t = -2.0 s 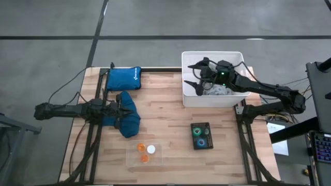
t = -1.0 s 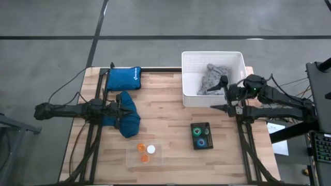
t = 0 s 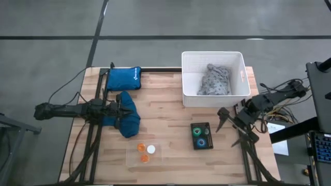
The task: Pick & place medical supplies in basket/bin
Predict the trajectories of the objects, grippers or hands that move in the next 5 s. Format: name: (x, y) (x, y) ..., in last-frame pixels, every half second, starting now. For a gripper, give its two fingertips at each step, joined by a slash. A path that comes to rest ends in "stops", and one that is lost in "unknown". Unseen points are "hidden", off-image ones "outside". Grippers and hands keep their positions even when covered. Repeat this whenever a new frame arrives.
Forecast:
left gripper: (133, 111)/(133, 112) (133, 111)/(133, 112) (133, 111)/(133, 112) (133, 111)/(133, 112) (133, 111)/(133, 112) (133, 111)/(133, 112) (133, 111)/(133, 112) (133, 111)/(133, 112) (133, 111)/(133, 112) (132, 109)/(132, 110) (128, 106)/(128, 107)
right gripper: (216, 132)/(231, 147) (218, 136)/(234, 150) (227, 144)/(246, 154) (229, 151)/(250, 158) (237, 146)/(255, 153) (238, 144)/(255, 152) (233, 142)/(249, 152) (230, 143)/(246, 152) (228, 144)/(242, 152) stops

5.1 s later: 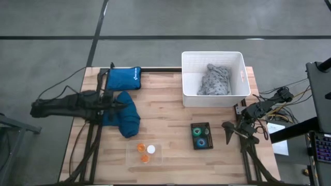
dark teal cloth: (124, 115) (124, 115) (124, 115) (124, 115) (124, 115) (124, 115) (124, 115) (123, 115) (123, 115) (123, 114) (130, 105)
left gripper: (128, 105)/(128, 106) (135, 105)/(135, 106) (137, 106)/(137, 107) (128, 111)/(128, 113) (122, 110)/(121, 118) (120, 108)/(117, 122) (120, 109)/(116, 125) (121, 111)/(117, 125) (122, 113)/(119, 125) (121, 116)/(120, 121) (130, 108)/(129, 112)

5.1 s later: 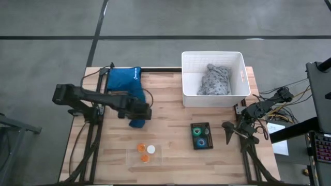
dark teal cloth: (131, 103) (158, 89) (165, 87) (183, 84) (193, 58) (195, 54) (196, 57) (196, 60) (196, 61) (196, 63) (200, 71)
left gripper: (132, 106)/(132, 110) (157, 101)/(157, 104) (167, 99)/(167, 102) (183, 94)/(184, 97) (197, 67)/(198, 70) (199, 62)/(200, 65) (199, 63)/(199, 66) (198, 64)/(199, 67) (198, 65)/(198, 68) (198, 64)/(198, 71) (200, 61)/(199, 79)

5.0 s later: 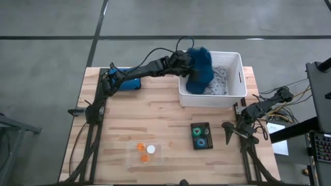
left gripper: (200, 61)/(199, 79) (200, 61)/(198, 79) (198, 64)/(196, 82) (187, 76)/(185, 89) (169, 89)/(168, 97) (150, 101)/(150, 105) (139, 108)/(139, 109) (134, 110)/(134, 111) (130, 111)/(130, 113) stops

